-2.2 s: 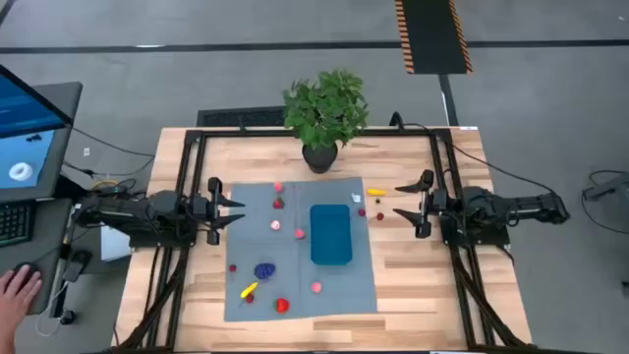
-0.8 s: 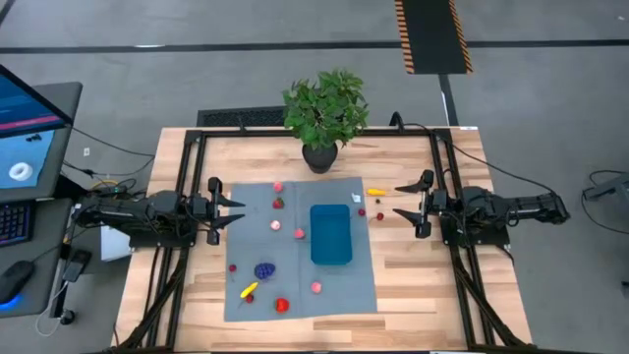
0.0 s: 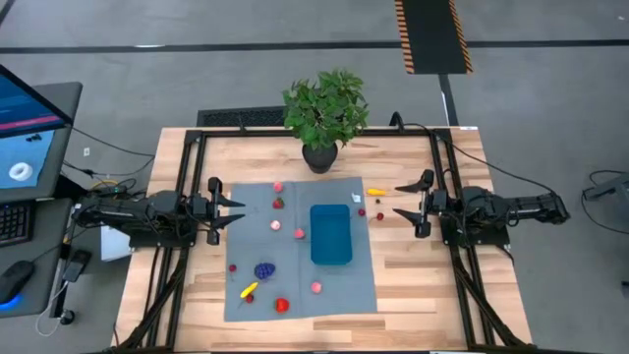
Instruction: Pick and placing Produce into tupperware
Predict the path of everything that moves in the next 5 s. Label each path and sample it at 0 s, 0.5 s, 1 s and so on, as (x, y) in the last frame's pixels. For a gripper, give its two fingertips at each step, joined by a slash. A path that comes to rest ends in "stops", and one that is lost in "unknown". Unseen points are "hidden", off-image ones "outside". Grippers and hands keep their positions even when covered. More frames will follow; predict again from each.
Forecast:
robot's right gripper: (393, 209)/(395, 188) (397, 201)/(397, 184) (393, 193)/(396, 181) (387, 192)/(393, 183) (379, 212)/(379, 211) (375, 213)/(375, 212) (370, 221)/(369, 212) (372, 224)/(370, 215) (373, 221)/(372, 215) (370, 218)/(370, 217) (363, 206)/(363, 205)

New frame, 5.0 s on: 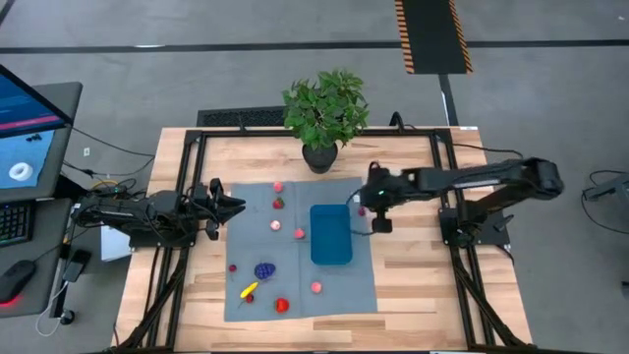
dark red cherry: hidden (381, 203) (399, 232) (416, 261) (409, 264) (376, 241) (347, 228) (328, 231) stops
robot's left gripper: (246, 203)/(245, 207) (242, 194)/(243, 198) (242, 192)/(243, 196) (243, 190)/(244, 194) (243, 189)/(244, 193) (242, 189)/(244, 193) (243, 192)/(244, 196) (244, 194)/(245, 198) stops
robot's right gripper: (363, 206)/(363, 205) (377, 200)/(377, 200) (385, 219)/(385, 219) (413, 260)/(413, 260) (411, 264)/(411, 264) (371, 228)/(371, 228) (337, 230)/(337, 229) (325, 229)/(325, 228) (323, 231)/(324, 221) (330, 229)/(329, 217) (364, 239)/(362, 228)

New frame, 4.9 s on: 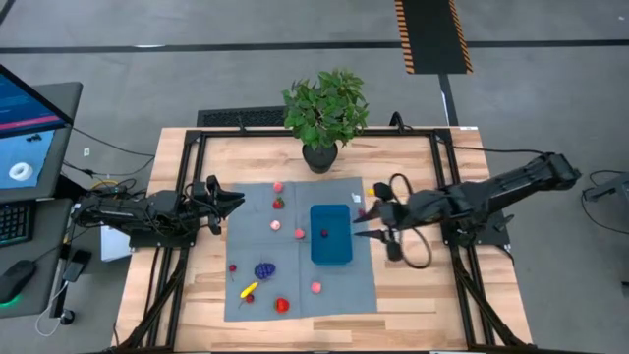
robot's left gripper: (245, 196)/(245, 200) (250, 218)/(250, 222) (253, 236)/(252, 241) (267, 248)/(267, 253) (278, 278)/(277, 283) (264, 293)/(264, 299) (273, 314)/(273, 320) (271, 310)/(271, 316) (270, 304)/(271, 310) (268, 297)/(268, 303) (268, 294)/(268, 299)
robot's right gripper: (357, 235)/(355, 224) (383, 257)/(379, 245) (396, 269)/(392, 260) (396, 225)/(395, 218) (389, 207)/(390, 201) stops

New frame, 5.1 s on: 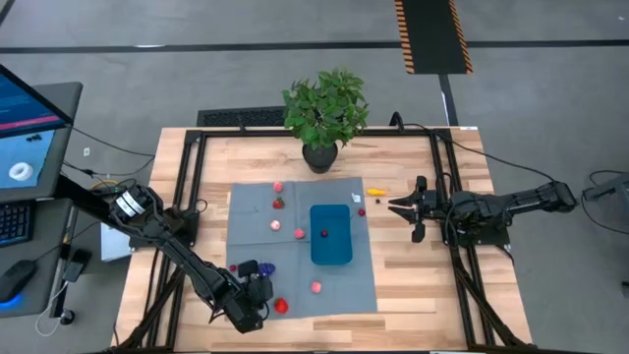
large red strawberry: (280, 306) (289, 296) (281, 276) (262, 251) (251, 210) (254, 202) (254, 222) (265, 207) (282, 207) (300, 207) (312, 212)
robot's left gripper: (268, 297)/(268, 300) (278, 291)/(278, 291) (266, 275)/(266, 275) (248, 250)/(248, 250) (241, 218)/(241, 218) (247, 207)/(247, 207) (251, 208)/(251, 208) (251, 201)/(251, 201) (260, 199)/(260, 199) (285, 204)/(285, 204) (312, 221)/(312, 221)

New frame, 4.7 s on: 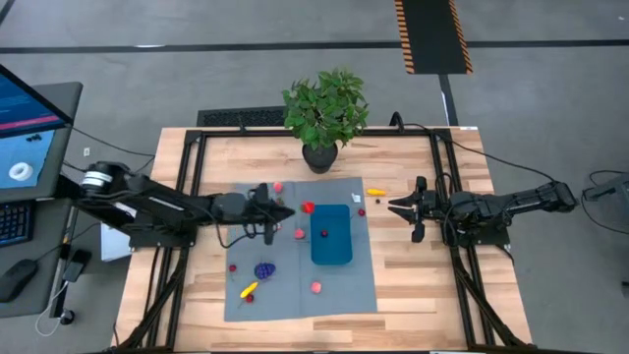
large red strawberry: (307, 207) (316, 215) (323, 220) stops
robot's left gripper: (297, 213)/(297, 213) (318, 225)/(318, 225) (318, 221)/(319, 228) (292, 212)/(291, 221) (264, 213)/(263, 222) stops
robot's right gripper: (388, 208)/(389, 202) (388, 208)/(389, 202) (388, 208)/(389, 202) (388, 212)/(389, 206) (389, 210)/(390, 204) (383, 216)/(383, 210) (365, 212)/(366, 206) (366, 199)/(366, 193) (362, 208)/(362, 202) (356, 217)/(355, 212) (353, 216)/(352, 211)

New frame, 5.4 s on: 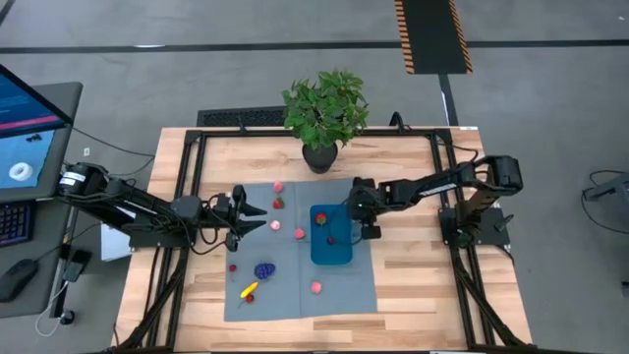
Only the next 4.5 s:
dark red cherry: hidden hidden hidden (380, 222) (392, 246) (394, 250) (393, 248) (384, 226) (364, 214) (344, 222)
robot's right gripper: (355, 215)/(355, 210) (355, 213)/(355, 212) (359, 205)/(359, 205) (374, 220)/(374, 220) (388, 246)/(388, 246) (418, 276)/(418, 276) (403, 262)/(402, 262) (379, 218)/(379, 218) (362, 203)/(363, 203) (335, 226)/(335, 225)

